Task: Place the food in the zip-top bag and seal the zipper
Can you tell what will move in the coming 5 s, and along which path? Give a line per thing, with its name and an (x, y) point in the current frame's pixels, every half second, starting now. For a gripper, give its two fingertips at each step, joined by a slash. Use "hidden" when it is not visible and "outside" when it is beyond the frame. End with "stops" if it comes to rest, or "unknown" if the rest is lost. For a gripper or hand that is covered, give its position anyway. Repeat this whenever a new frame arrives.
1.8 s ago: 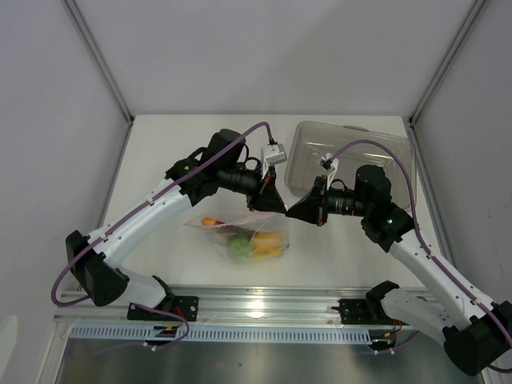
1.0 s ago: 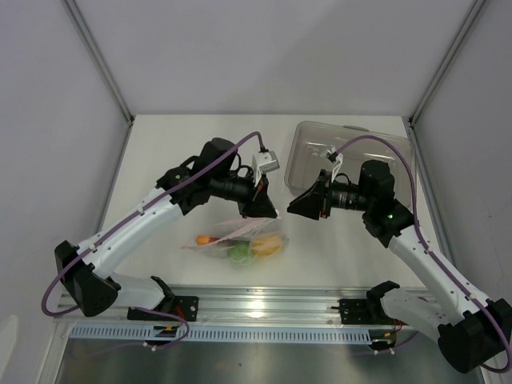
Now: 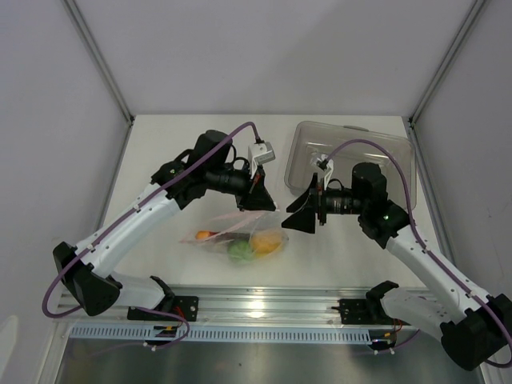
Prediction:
clear zip-top bag with toy food: (242, 238) (242, 238) (242, 236) (244, 238) (250, 245) (256, 251) (255, 248) (257, 249) (263, 253) stops
robot's left gripper: (275, 206)/(275, 207) (275, 207)/(275, 207) (273, 205)/(274, 205) (272, 204)/(272, 204) (271, 205)/(272, 206) (269, 209)/(269, 209) (264, 206)/(264, 207) (264, 210)/(264, 210) (262, 221)/(262, 221) (260, 231)/(260, 231) (260, 232)/(260, 232)
robot's right gripper: (282, 223)/(286, 210) (270, 219)/(273, 210) (264, 216)/(264, 216) (269, 211)/(269, 211) (268, 209)/(268, 209) (265, 210)/(265, 210) (266, 208)/(266, 208) (266, 208)/(266, 208) (268, 205)/(268, 205) (267, 197)/(268, 197) (267, 216)/(270, 210)

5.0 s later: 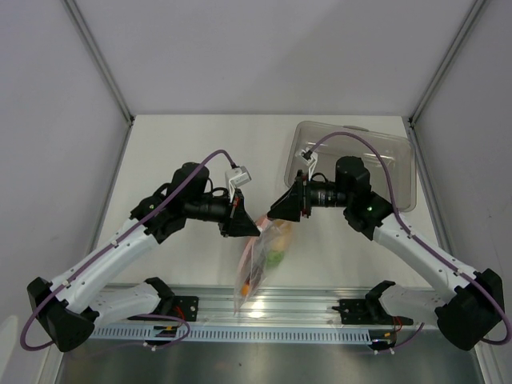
clear zip-top bag with toy food: (262, 256) (262, 256) (261, 256) (261, 256) (261, 253) (260, 245) (253, 240) (243, 242) stops
robot's left gripper: (260, 232)/(260, 232) (260, 233)/(260, 233) (260, 233)/(260, 233) (259, 233)/(259, 234) (258, 227)/(258, 227) (255, 228)/(256, 228) (243, 230)/(243, 231) (238, 231)/(239, 232) stops
robot's right gripper: (267, 214)/(270, 208) (266, 225)/(266, 219) (262, 225)/(262, 224) (263, 225)/(263, 225) (265, 213)/(265, 213) (272, 207)/(272, 207) (281, 199)/(281, 199) (271, 216)/(275, 203) (262, 226)/(261, 212) (250, 231)/(248, 224) (247, 227)/(247, 227)

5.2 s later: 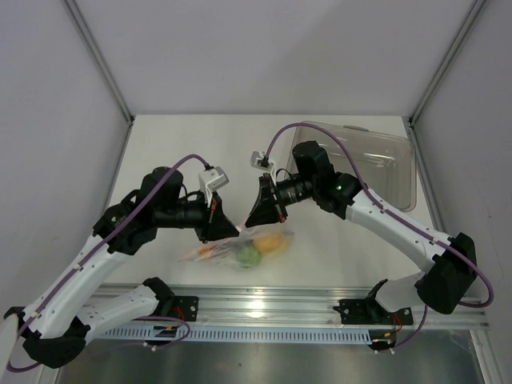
clear zip-top bag with toy food: (244, 245) (250, 238) (260, 238) (259, 241) (256, 243) (255, 242) (246, 220) (241, 199) (242, 191) stops
robot's left gripper: (238, 231)/(238, 232) (233, 226)/(233, 227) (224, 227)/(225, 227) (212, 231)/(213, 231) (206, 235)/(206, 236) (198, 230)/(206, 237) (158, 205)/(187, 216) (170, 205)/(198, 217) (181, 209)/(208, 221) (195, 215)/(219, 225) (216, 219)/(236, 224)
robot's right gripper: (246, 223)/(246, 223) (259, 209)/(259, 209) (275, 206)/(275, 206) (279, 207)/(279, 207) (280, 209)/(280, 209) (277, 207)/(277, 207) (261, 176)/(261, 176) (242, 154)/(242, 154) (245, 150)/(259, 147) (249, 153)/(272, 144) (299, 210)/(327, 203)

